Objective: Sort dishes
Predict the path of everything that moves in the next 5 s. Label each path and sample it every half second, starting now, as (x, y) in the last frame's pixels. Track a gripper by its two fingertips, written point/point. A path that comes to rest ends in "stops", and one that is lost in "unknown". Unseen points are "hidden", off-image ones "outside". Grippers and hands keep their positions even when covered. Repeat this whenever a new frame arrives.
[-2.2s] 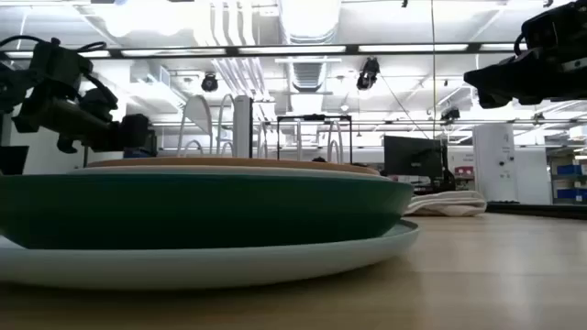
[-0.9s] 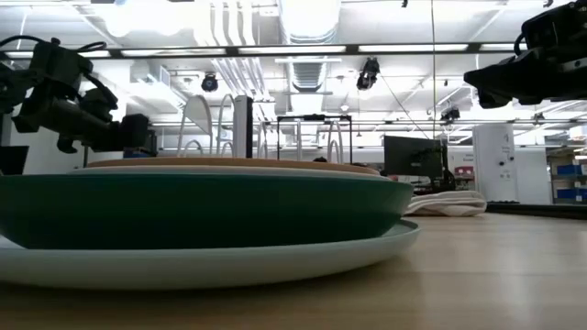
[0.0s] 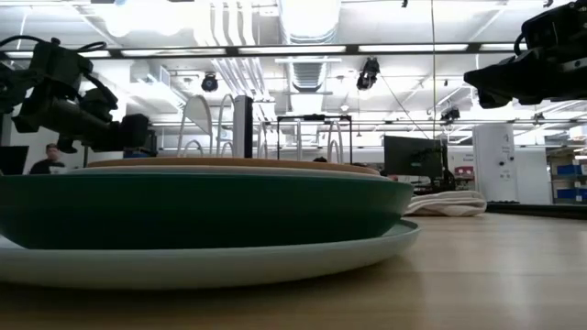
robot's left gripper: (137, 150)/(137, 150) (137, 150)/(137, 150) (137, 150)/(137, 150) (137, 150)/(137, 150) (137, 150)/(137, 150) (145, 127)/(145, 127) (163, 87)/(163, 87) (213, 0)/(213, 0) (218, 9)/(218, 9) (238, 24)/(238, 24) (224, 64)/(224, 64)
robot's right gripper: (467, 78)/(467, 78) (467, 78)/(467, 78) (467, 78)/(467, 78) (467, 78)/(467, 78) (467, 75)/(467, 75) (466, 64)/(466, 64) (457, 71)/(457, 71) (456, 74)/(456, 74) (456, 74)/(456, 74) (456, 73)/(456, 73) (453, 78)/(453, 78)

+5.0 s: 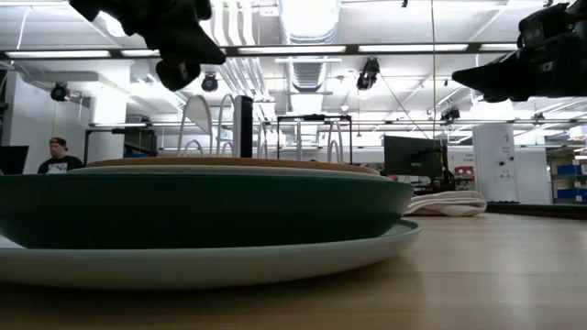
brown divided plate: (233, 182) (233, 182) (233, 182) (233, 182) (233, 182) (233, 182) (233, 182) (233, 182) (232, 181) (220, 175) (204, 158)
beige plate: (228, 191) (228, 191) (228, 191) (228, 191) (228, 191) (228, 191) (228, 191) (228, 191) (228, 191) (219, 186) (205, 179)
robot's left gripper: (224, 64)/(224, 64) (237, 103)/(237, 103) (258, 82)/(258, 82) (202, 73)/(202, 73) (181, 136)/(182, 136) (180, 169)/(180, 169) (190, 164)/(192, 165) (185, 163)/(193, 166) (164, 186)/(172, 190) (168, 187)/(169, 187) (174, 159)/(174, 159)
robot's right gripper: (453, 78)/(453, 78) (451, 97)/(451, 97) (452, 103)/(452, 103) (451, 110)/(451, 110) stops

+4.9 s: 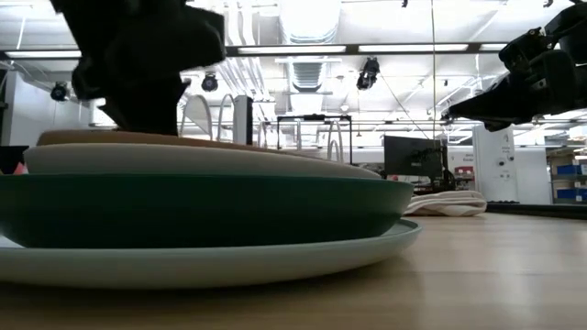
brown divided plate: (202, 164) (223, 117) (258, 43) hidden (274, 39) (304, 10) (336, 52) (357, 62) (352, 62) (346, 73) (362, 63)
beige plate: (203, 178) (212, 184) (219, 189) stops
robot's left gripper: (173, 168)/(173, 168) (180, 145)/(180, 145) (218, 48)/(218, 48) outside (241, 27)/(241, 27) outside (301, 11)/(301, 11) (318, 15)/(318, 15) (318, 13)/(318, 13) (317, 21)/(317, 21) (325, 14)/(325, 14)
robot's right gripper: (451, 111)/(451, 112) (451, 111)/(451, 111) (451, 112)/(451, 112) (451, 112)/(451, 112) (450, 123)/(450, 123) (445, 85)/(445, 85) (449, 46)/(442, 60) (449, 24)/(430, 56) (417, 48)/(402, 77) (411, 59)/(401, 84) (398, 58)/(387, 83)

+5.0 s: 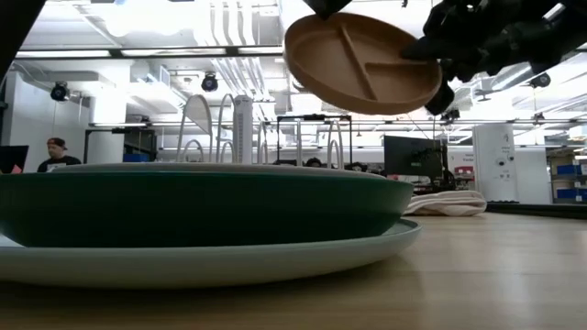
brown divided plate: (362, 63) (371, 80) (382, 30) (371, 14) (329, 12) (308, 46) (312, 63) (313, 76) (311, 86) (312, 94) (313, 98)
robot's left gripper: (325, 14)/(325, 14) (328, 13)/(335, 13) (328, 11)/(350, 9) (349, 9)/(353, 8) outside (294, 47)/(297, 47) (302, 66)/(305, 66) (299, 73)/(303, 73) (298, 82)/(301, 82) (299, 92)/(303, 92) (300, 94)/(303, 94)
robot's right gripper: (398, 58)/(387, 83) (381, 74)/(379, 78) (398, 11)/(394, 13) (389, 15)/(385, 22) (414, 62)/(417, 76) (440, 82)/(443, 96) (441, 85)/(444, 100) stops

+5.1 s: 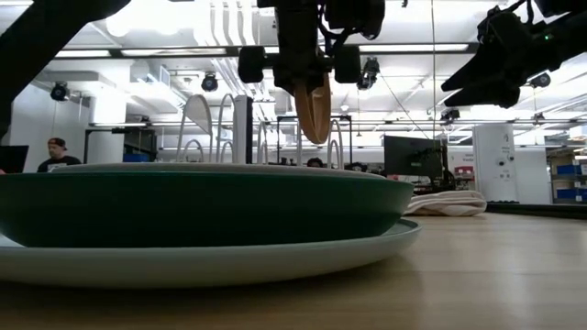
brown divided plate: (313, 99) (314, 103) (315, 107) (315, 108) (316, 113) (316, 115) (317, 120) (317, 124) (317, 129) (317, 134) (316, 140)
robot's left gripper: (300, 94)/(303, 94) (301, 97)/(304, 97) (302, 103)/(306, 103) (302, 103)/(306, 103) (304, 109)/(308, 109) (304, 111)/(308, 111) (305, 114)/(308, 114) (305, 119)/(309, 119) (304, 122)/(309, 122) (302, 130)/(307, 130) (301, 134)/(307, 134)

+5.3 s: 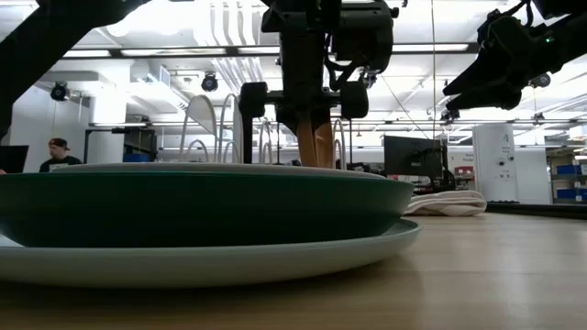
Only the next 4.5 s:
brown divided plate: (316, 143) (317, 150) (318, 158) (318, 162) stops
robot's left gripper: (302, 135)/(307, 135) (304, 146)/(310, 146) (306, 149)/(311, 149) (306, 149)/(311, 149) (306, 149)/(311, 149) (306, 150)/(312, 150) (306, 151)/(312, 152) (306, 152)/(312, 152) (305, 156)/(316, 156) (308, 145)/(328, 147)

